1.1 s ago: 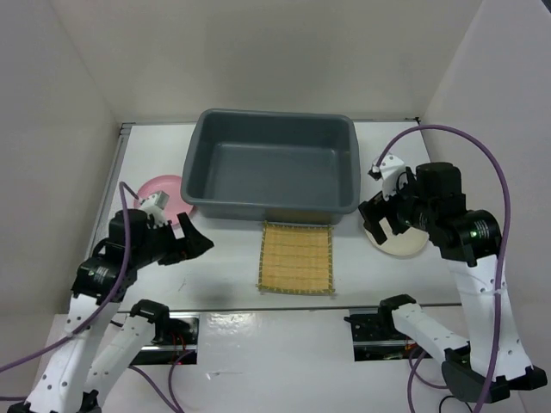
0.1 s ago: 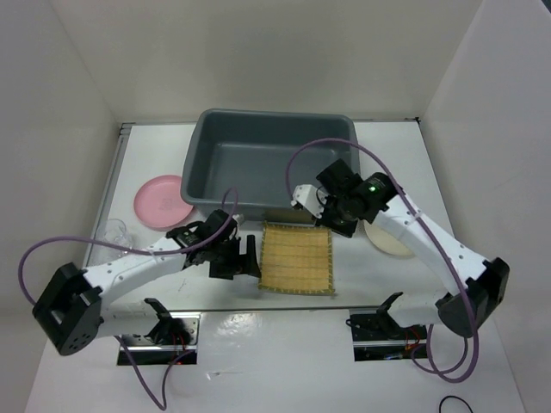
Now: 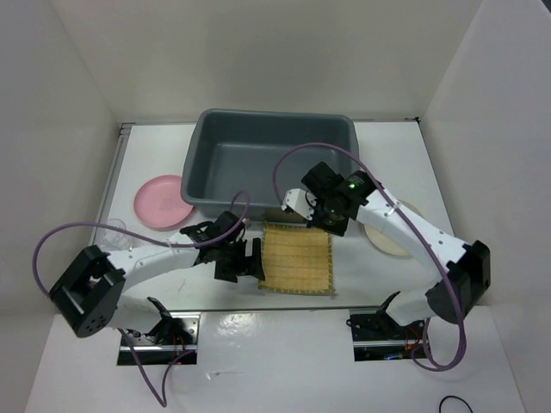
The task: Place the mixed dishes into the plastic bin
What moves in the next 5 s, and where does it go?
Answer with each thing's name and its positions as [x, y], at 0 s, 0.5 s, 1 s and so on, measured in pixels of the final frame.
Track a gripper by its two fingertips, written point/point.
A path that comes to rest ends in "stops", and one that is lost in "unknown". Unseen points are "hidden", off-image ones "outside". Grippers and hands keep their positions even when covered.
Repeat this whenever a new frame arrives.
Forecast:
square bamboo mat: [296, 259] [297, 259] [313, 252] [318, 254] [318, 254] [318, 252] [316, 254] [309, 264] [299, 281] [295, 288] [289, 276]
robot's left gripper: [238, 280]/[263, 278] [260, 276]/[282, 272] [280, 276]/[296, 269] [285, 278]/[299, 270] [286, 278]/[300, 270] [289, 278]/[300, 270] [290, 279]/[291, 278] [277, 276]/[279, 275] [258, 272]/[260, 271] [254, 280]/[255, 280] [254, 259]/[255, 258]
robot's right gripper: [334, 230]/[334, 230] [330, 214]/[330, 214] [330, 202]/[330, 202] [346, 238]/[346, 238] [351, 259]/[351, 259] [346, 264]/[346, 264] [327, 268]/[327, 268] [342, 217]/[342, 217] [382, 203]/[382, 203] stops

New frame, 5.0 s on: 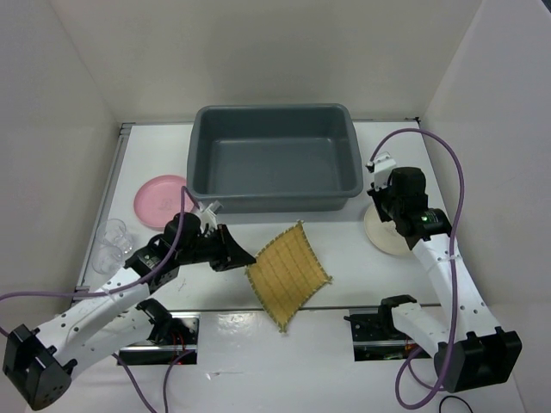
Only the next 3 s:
square bamboo mat: [288, 276] [293, 279] [299, 284] [305, 288] [308, 288] [311, 282] [311, 261]
robot's left gripper: [254, 261]/[255, 260] [253, 263]/[254, 262] [255, 274]/[256, 273] [262, 281]/[263, 281] [271, 287]/[281, 284] [277, 291]/[278, 291] [272, 260]/[273, 260]
robot's right gripper: [383, 203]/[383, 203] [374, 206]/[374, 206] [330, 237]/[330, 237] [314, 267]/[314, 267] [316, 267]/[316, 267] [318, 262]/[318, 262] [387, 193]/[388, 193]

